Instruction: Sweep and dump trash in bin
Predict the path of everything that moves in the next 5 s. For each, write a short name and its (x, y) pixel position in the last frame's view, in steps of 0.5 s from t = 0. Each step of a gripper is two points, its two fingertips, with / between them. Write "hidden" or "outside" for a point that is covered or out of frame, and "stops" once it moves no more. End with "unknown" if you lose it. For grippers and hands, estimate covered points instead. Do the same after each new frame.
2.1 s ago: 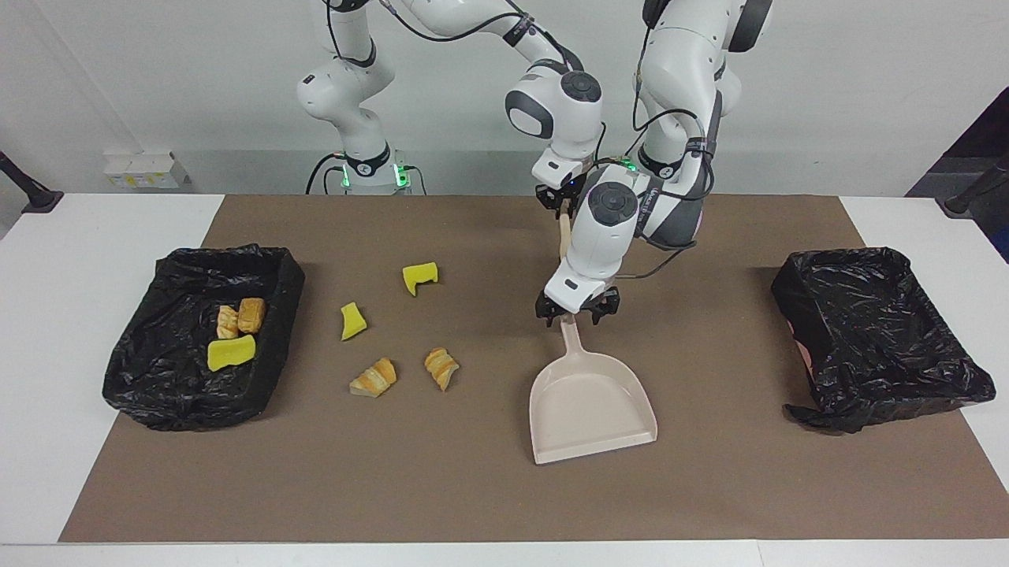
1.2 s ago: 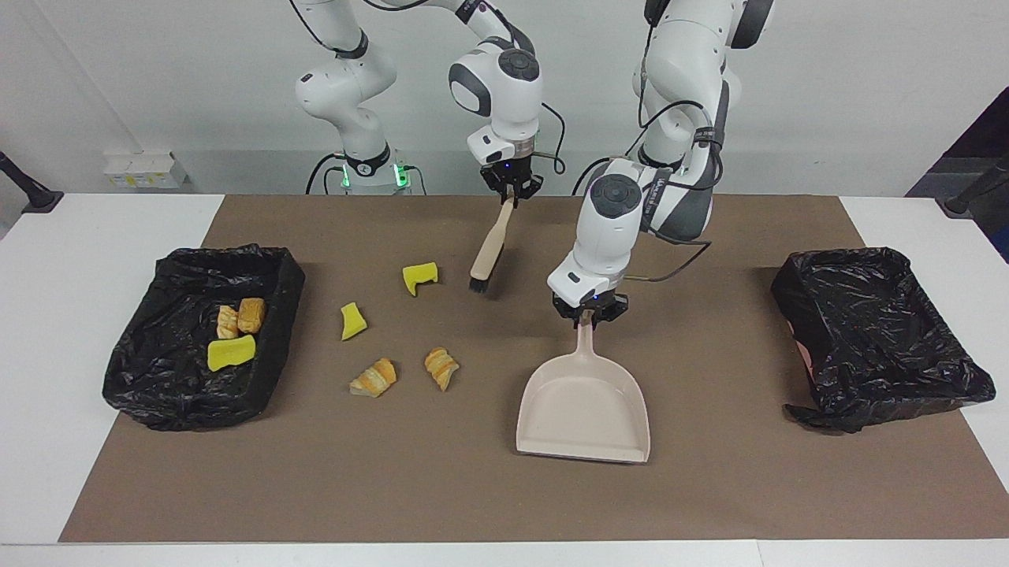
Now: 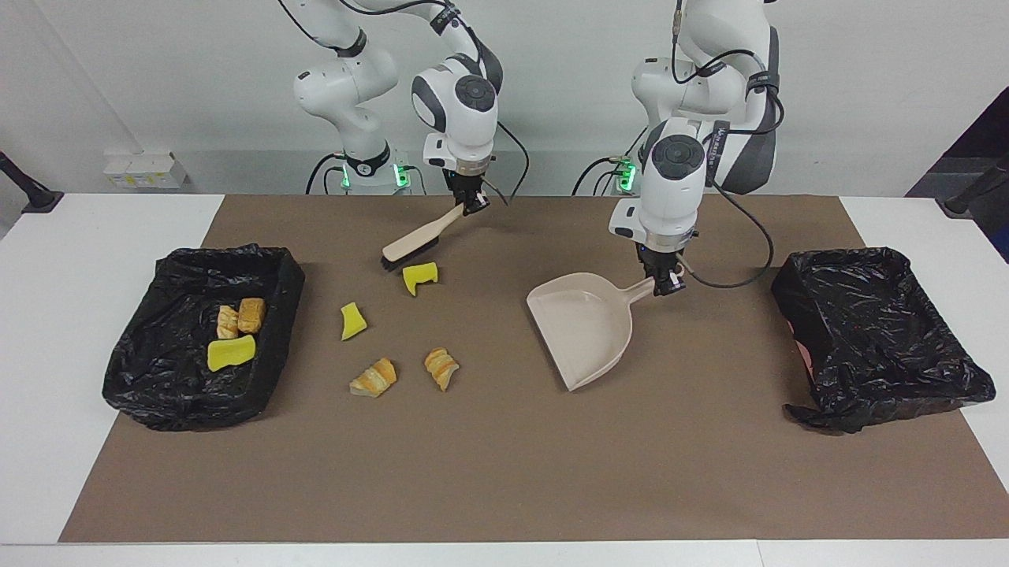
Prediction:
beige hand brush: (423, 238) (444, 265) (473, 300) (534, 285) (536, 289) (479, 310) (405, 332) (342, 358) (348, 362) (418, 338) (489, 314)
notched yellow sponge piece: (419, 277) (442, 289) (478, 324) (569, 299) (573, 299) (574, 301) (575, 302) (575, 302) (574, 302) (579, 302) (583, 301)
croissant piece: (374, 378) (374, 378) (374, 378) (374, 378) (374, 378) (374, 378) (374, 378) (374, 378) (380, 376) (450, 365) (521, 353)
croissant piece: (441, 369) (441, 369) (441, 369) (441, 369) (441, 369) (441, 369) (441, 369) (441, 369) (441, 369) (481, 349) (522, 330)
robot's right gripper: (461, 207)/(467, 214) (479, 232)/(486, 238) (500, 261)/(509, 265) (534, 237)/(544, 238) (536, 240)/(547, 239) (490, 266)/(502, 266) (408, 278)/(420, 279) (344, 298)/(356, 298) (347, 305)/(359, 304) (430, 285)/(442, 284) (489, 271)/(499, 268)

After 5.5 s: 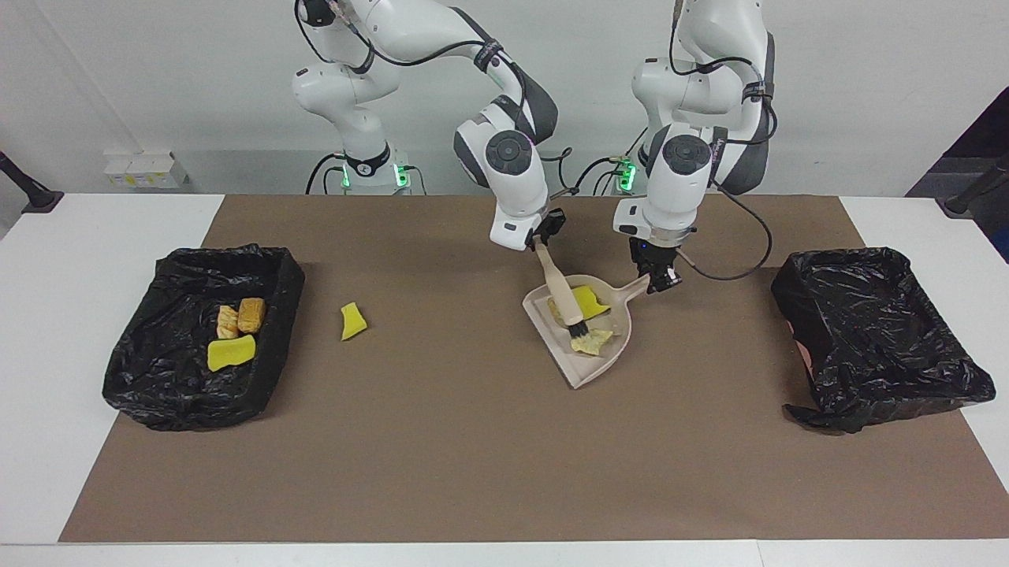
beige hand brush: (560, 290) (536, 285) (458, 296) (379, 307) (329, 299) (335, 295) (398, 306) (471, 309) (519, 288) (544, 280) (556, 276)
notched yellow sponge piece: (588, 301) (586, 300) (578, 296) (572, 293) (572, 293) (572, 293) (572, 293) (573, 293) (582, 298) (600, 313) (606, 320)
small yellow sponge wedge: (353, 321) (353, 321) (353, 321) (353, 321) (353, 321) (365, 321) (412, 326) (484, 328) (537, 307) (565, 298) (577, 299)
croissant piece: (563, 310) (561, 307) (554, 302) (549, 299) (549, 299) (549, 299) (549, 299) (550, 299) (559, 301) (581, 307) (589, 310)
robot's right gripper: (533, 249)/(543, 245) (526, 240)/(537, 236) (450, 248)/(460, 246) (377, 255)/(388, 256) (336, 248)/(348, 250) (331, 245)/(342, 247) (393, 253)/(404, 254) (470, 261)/(481, 261) (512, 238)/(522, 237) (525, 235)/(536, 232) (533, 231)/(544, 227)

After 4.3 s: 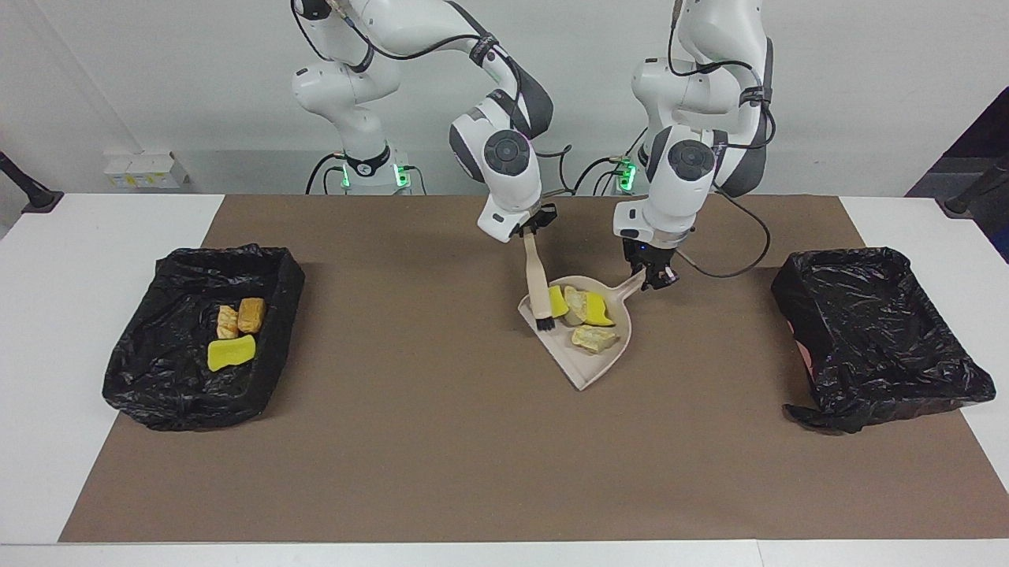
beige dustpan: (580, 328) (585, 331) (583, 332) (582, 332) (590, 329) (596, 326) (602, 325) (645, 330) (747, 325) (857, 307) (929, 301)
beige hand brush: (538, 282) (554, 277) (558, 272) (562, 267) (574, 255) (585, 248) (588, 250) (547, 244) (540, 232) stops
notched yellow sponge piece: (596, 309) (607, 319) (604, 320) (601, 320) (609, 317) (615, 313) (621, 312) (661, 317) (755, 310) (866, 291) (953, 287)
small yellow sponge wedge: (557, 301) (578, 295) (575, 306) (573, 318) (583, 309) (588, 318) (591, 342) (633, 351) (742, 351) (851, 328) (920, 323)
croissant piece: (594, 337) (599, 342) (598, 345) (598, 348) (607, 346) (615, 343) (621, 342) (665, 348) (775, 340) (889, 320) (968, 317)
croissant piece: (575, 306) (589, 309) (587, 312) (583, 315) (587, 315) (591, 311) (596, 308) (633, 314) (724, 311) (832, 291) (907, 286)
robot's left gripper: (635, 280)/(644, 289) (635, 280)/(645, 289) (635, 279)/(645, 288) (625, 277)/(636, 286) (634, 279)/(645, 288) (640, 265)/(650, 274) (646, 266)/(657, 275) (676, 268)/(688, 276) (754, 254)/(770, 260) (873, 230)/(891, 236) (994, 224)/outside
robot's right gripper: (522, 235)/(532, 233) (530, 234)/(541, 230) (534, 227)/(545, 223) (535, 227)/(546, 223) (549, 214)/(560, 209) (564, 210)/(575, 205) (565, 207)/(577, 203) (525, 204)/(535, 202) (529, 193)/(539, 193) stops

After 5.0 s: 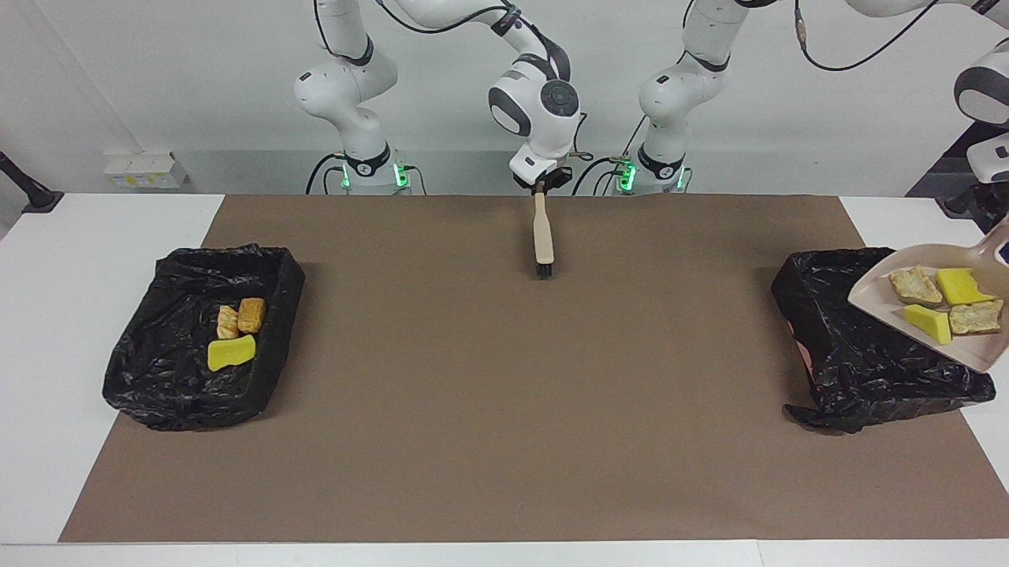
beige dustpan: (936, 301) (947, 304) (956, 303) (965, 309) (956, 322) (894, 345) (741, 350) (605, 354) (563, 367) (544, 372) (544, 372)
notched yellow sponge piece: (962, 287) (925, 288) (906, 296) (881, 311) (873, 321) hidden (888, 306) stops
small yellow sponge wedge: (927, 323) (874, 341) (864, 337) (867, 337) (861, 342) hidden (861, 342) stops
croissant piece: (976, 317) (929, 323) (913, 353) (908, 353) (908, 353) hidden (908, 353) stops
croissant piece: (914, 285) (870, 308) (840, 309) stops
robot's left gripper: (1002, 223)/outside outside outside outside outside (946, 256)/(971, 262) (745, 260)/(764, 264) (577, 289)/(592, 289) (544, 305)/(559, 306) (537, 304)/(555, 305) (563, 306)/(608, 305)
robot's right gripper: (534, 194)/(544, 194) (542, 197)/(552, 197) (546, 195)/(558, 195) (545, 206)/(564, 206) (497, 213)/(525, 216) (434, 211)/(479, 217) (379, 205)/(426, 211) (336, 200)/(390, 208) (323, 202)/(380, 209) (313, 202)/(370, 210) (294, 199)/(351, 207)

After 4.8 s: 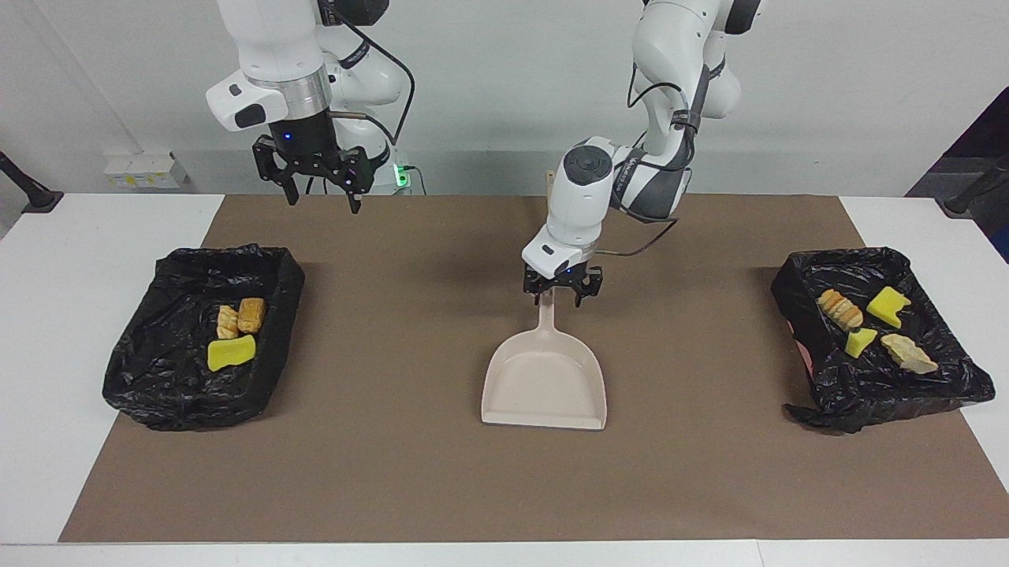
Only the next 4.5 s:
robot's left gripper: (538, 303)/(573, 305) (607, 299)/(654, 298) (714, 270)/(764, 272) (776, 232)/(829, 234) (800, 201)/(856, 201) (795, 178)/(853, 180) (787, 180)/(844, 181) (774, 180)/(831, 181) (788, 180)/(844, 180) (788, 180)/(843, 180)
robot's right gripper: (297, 202)/(354, 210) (288, 199)/(343, 208) (281, 187)/(337, 197) (279, 179)/(334, 188) (284, 173)/(339, 181) (274, 177)/(330, 183) stops

